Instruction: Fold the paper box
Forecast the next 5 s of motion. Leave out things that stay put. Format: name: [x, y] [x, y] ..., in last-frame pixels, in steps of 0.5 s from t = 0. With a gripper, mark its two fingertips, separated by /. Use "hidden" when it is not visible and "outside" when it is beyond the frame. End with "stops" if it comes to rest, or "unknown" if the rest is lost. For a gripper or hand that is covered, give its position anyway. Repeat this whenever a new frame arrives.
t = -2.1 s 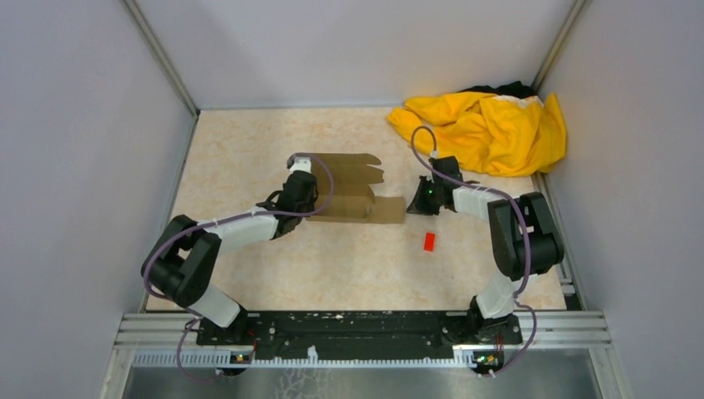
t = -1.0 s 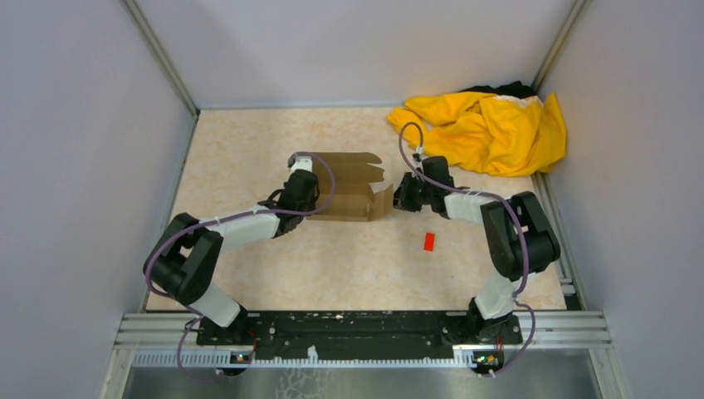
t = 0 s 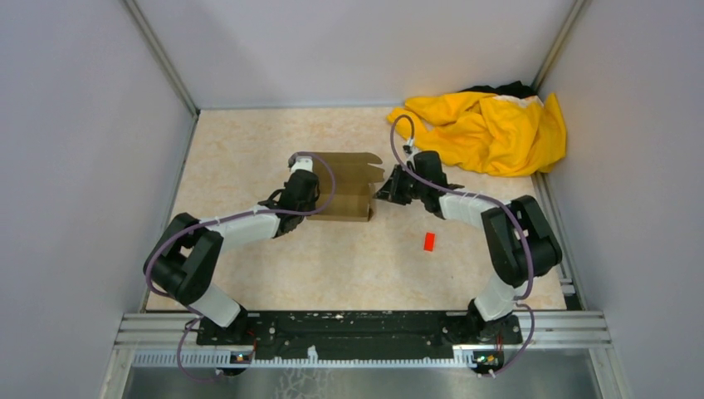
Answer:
robot's left gripper: [308, 201]/[308, 201] [308, 201]/[308, 201] [308, 201]/[308, 201] [308, 201]/[308, 201] [308, 201]/[308, 201] [306, 203]/[308, 203] [315, 201]/[320, 202] [316, 202]/[320, 203] [316, 202]/[320, 202] [315, 201]/[321, 202] [309, 189]/[321, 190]

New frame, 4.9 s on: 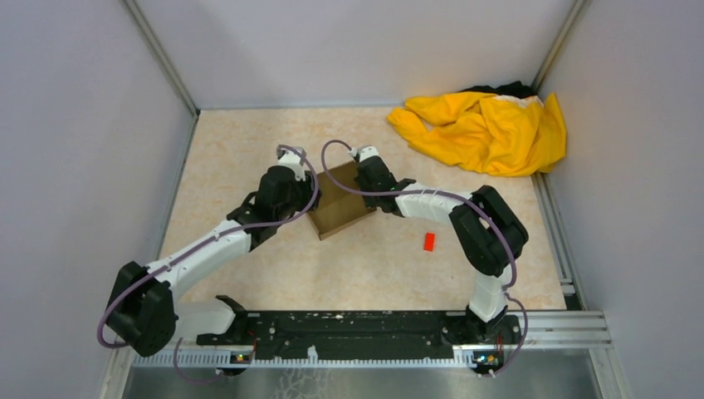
brown cardboard box: [338, 197] [337, 199] [335, 197] [333, 195] [332, 193] [328, 197] [323, 202] stops
robot's left gripper: [309, 191]/[320, 192] [313, 174]/[324, 175] [310, 160]/[320, 160] [316, 169]/[324, 169] [322, 185]/[329, 185] [325, 186]/[331, 187] [319, 194]/[326, 194] [310, 192]/[319, 192] [309, 196]/[317, 196] stops
robot's right gripper: [370, 196]/[371, 195] [370, 200]/[372, 200] [373, 202]/[373, 201] [373, 201]/[374, 201] [373, 197]/[374, 197] [373, 193]/[374, 193] [360, 199]/[362, 197] [355, 209]/[355, 208] stops

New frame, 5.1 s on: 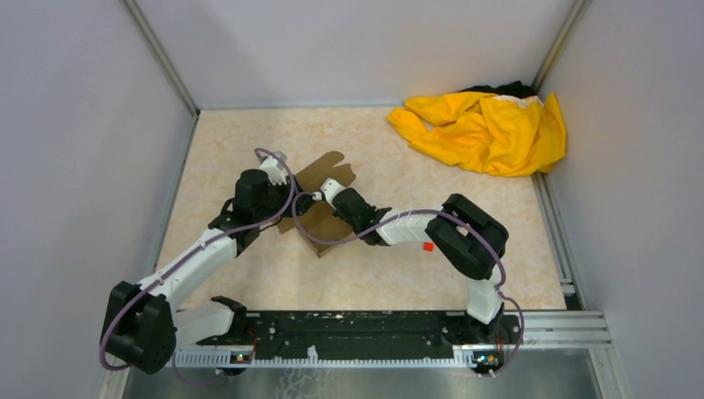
brown cardboard box: [319, 204] [324, 203] [327, 202] [330, 200] stops
small red block: [429, 241] [429, 241] [429, 241] [429, 241] [429, 241] [429, 241] hidden hidden hidden [350, 205] [348, 211]
robot's left gripper: [307, 199]/[316, 199] [307, 199]/[316, 199] [308, 198]/[316, 198] [308, 199]/[317, 199] [310, 197]/[318, 197] [305, 180]/[329, 181] [297, 179]/[322, 180] [295, 185]/[320, 185] [292, 187]/[318, 187] [284, 189]/[311, 187] [279, 187]/[307, 185]
robot's right gripper: [359, 207]/[360, 206] [363, 207]/[369, 201] [361, 204]/[368, 199] [366, 201]/[368, 199] [368, 193]/[382, 184] [406, 190]/[426, 191] [427, 239]/[444, 243] [427, 242]/[437, 246] [413, 222]/[417, 223] [354, 202]/[358, 200] [339, 215]/[360, 203]

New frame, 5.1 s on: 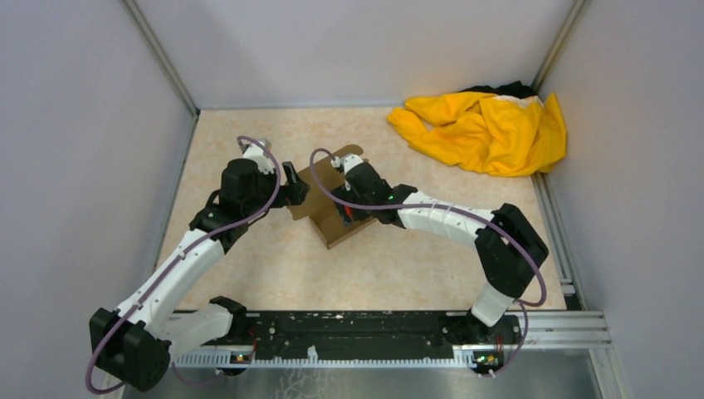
robot's left gripper: [279, 187]/[307, 185] [284, 198]/[310, 196] [280, 207]/[305, 204] [287, 220]/[304, 217] [300, 229]/[308, 227] [298, 211]/[316, 207] [327, 182]/[347, 176] [306, 184]/[331, 182] [279, 197]/[306, 194] [269, 205]/[299, 203] [268, 207]/[297, 204]
robot's right gripper: [341, 214]/[363, 202] [358, 223]/[380, 213] [358, 221]/[379, 209] [386, 197]/[399, 195] [390, 202]/[395, 200] [393, 204]/[402, 203] [396, 206]/[417, 202] [388, 187]/[411, 180] [378, 166]/[392, 150] [371, 164]/[379, 147] [363, 166]/[367, 155]

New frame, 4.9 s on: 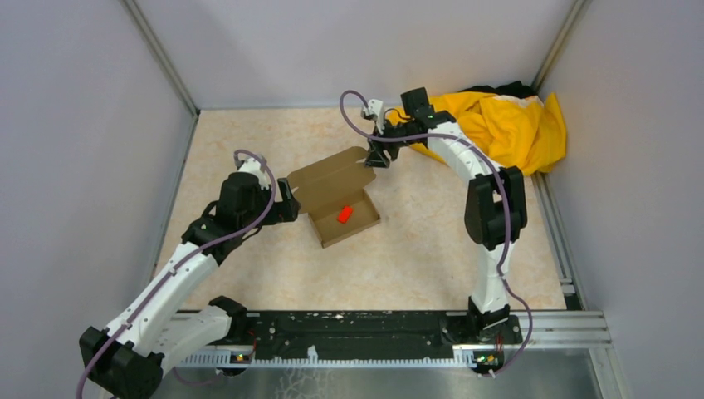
brown cardboard box: [336, 196] [335, 197] [336, 197] [341, 199] [351, 203] stops
small red block: [344, 215] [344, 215] [343, 217] [347, 219] [355, 220] stops
robot's left gripper: [268, 207]/[297, 204] [268, 207]/[297, 204] [268, 209]/[297, 206] [271, 203]/[300, 200] [283, 201]/[309, 200] [291, 198]/[315, 202] [300, 212]/[324, 217] [299, 207]/[319, 212] [306, 205]/[317, 208] [310, 207]/[314, 209] [314, 206]/[314, 206]
robot's right gripper: [364, 166]/[367, 154] [359, 172]/[362, 164] [359, 168]/[360, 167] [372, 180]/[372, 179] [379, 175]/[379, 174] stops

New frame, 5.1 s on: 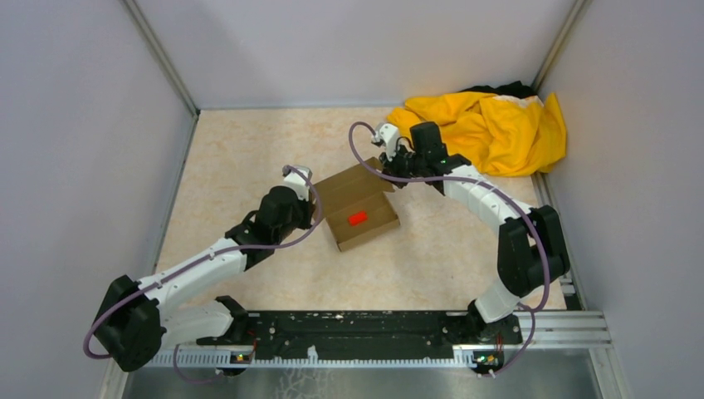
brown cardboard box: [352, 203] [349, 203] [347, 204] [346, 202] [348, 199] [352, 190] [353, 178] [351, 178] [349, 181] stops
small red block: [356, 218] [350, 216] [345, 215] [343, 212] [345, 209] [349, 202] [350, 193] [348, 199] [346, 202] hidden hidden
robot's left gripper: [314, 206]/[314, 206] [313, 205]/[313, 205] [311, 199]/[311, 199] [311, 193]/[311, 193] [314, 186]/[314, 186] [318, 180]/[318, 180] [322, 165]/[322, 165] [322, 161]/[322, 161] [318, 170]/[318, 170] [318, 174]/[318, 174] [316, 183]/[316, 183]

